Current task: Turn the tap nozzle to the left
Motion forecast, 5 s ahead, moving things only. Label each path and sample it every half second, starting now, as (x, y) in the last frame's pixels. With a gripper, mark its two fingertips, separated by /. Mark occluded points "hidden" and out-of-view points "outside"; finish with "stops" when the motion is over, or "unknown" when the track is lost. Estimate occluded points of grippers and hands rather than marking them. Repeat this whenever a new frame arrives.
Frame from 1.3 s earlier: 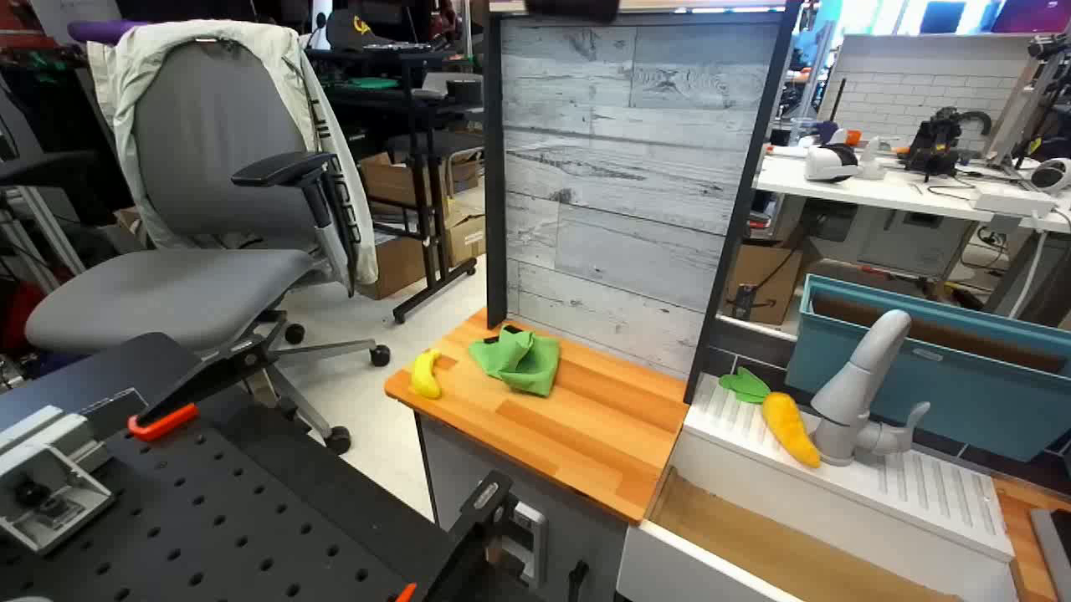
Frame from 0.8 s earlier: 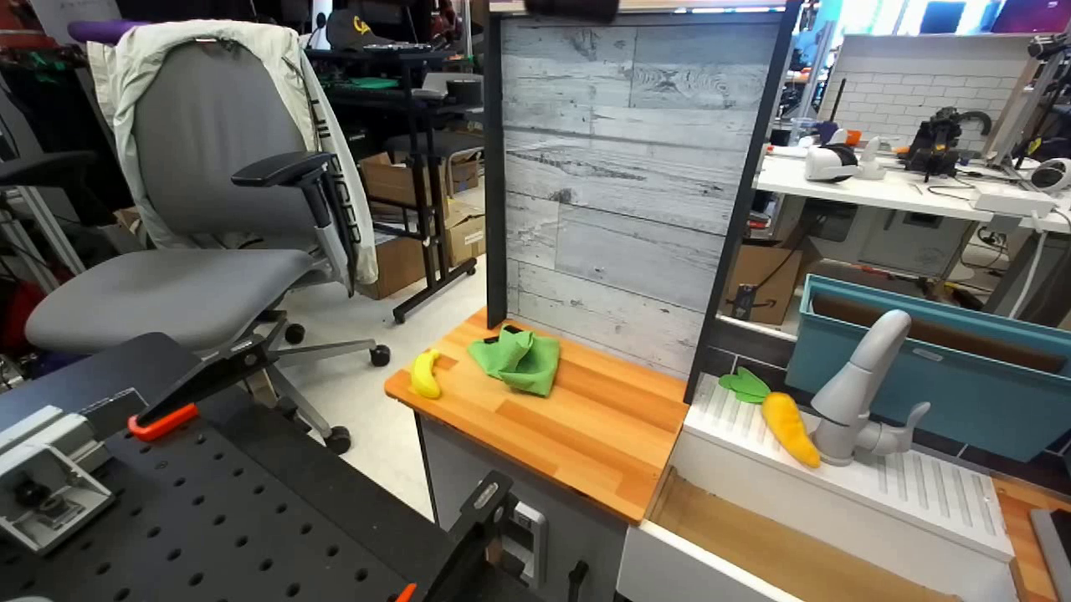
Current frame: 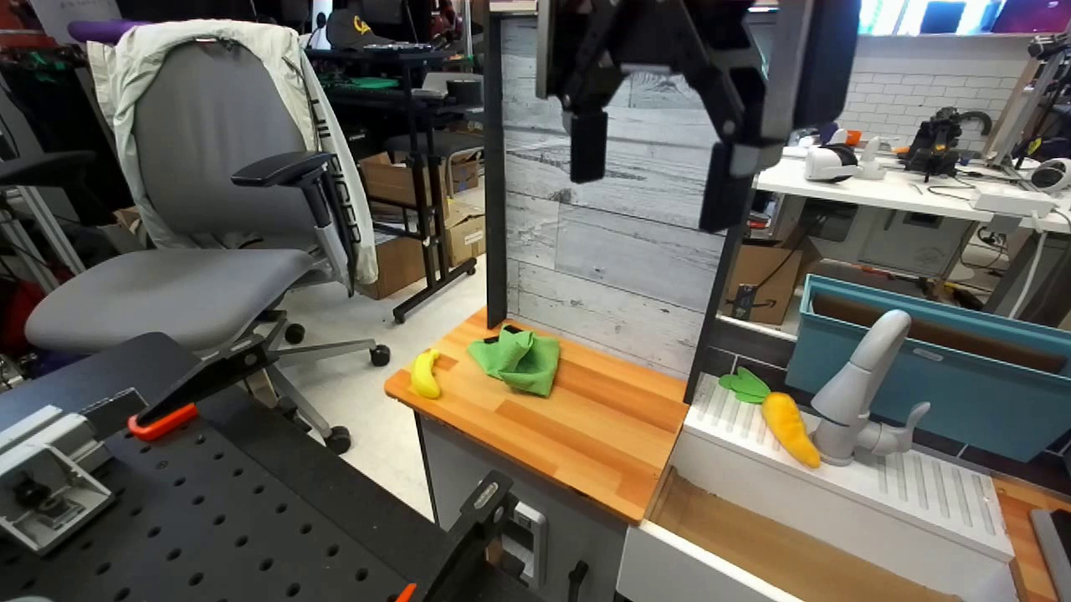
gray curved tap spout: (859, 371) (859, 371) (859, 371) (859, 371) (858, 371) (855, 369) (852, 368) (848, 364) (839, 352) (835, 346) (833, 344)
gripper: (718, 223)/(594, 181) (803, 307)/(688, 263) (848, 355)/(744, 307) (882, 379)/(784, 330) (890, 393)/(815, 355) (867, 383)/(839, 369) (859, 381)/(831, 368) (850, 375)/(823, 361) (815, 354)/(793, 340) (799, 339)/(782, 324) (774, 273)/(754, 248)

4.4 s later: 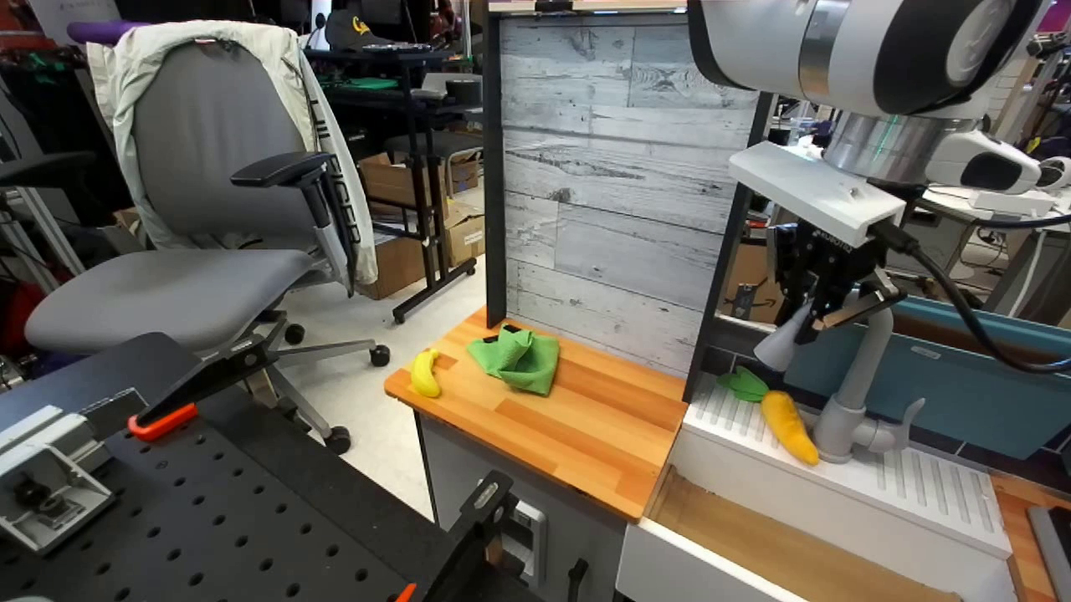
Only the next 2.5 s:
gripper: (802, 341)/(783, 326) (769, 286)/(753, 267) (792, 256)/(761, 210) (792, 256)/(759, 204) (800, 264)/(766, 210) (796, 284)/(758, 222)

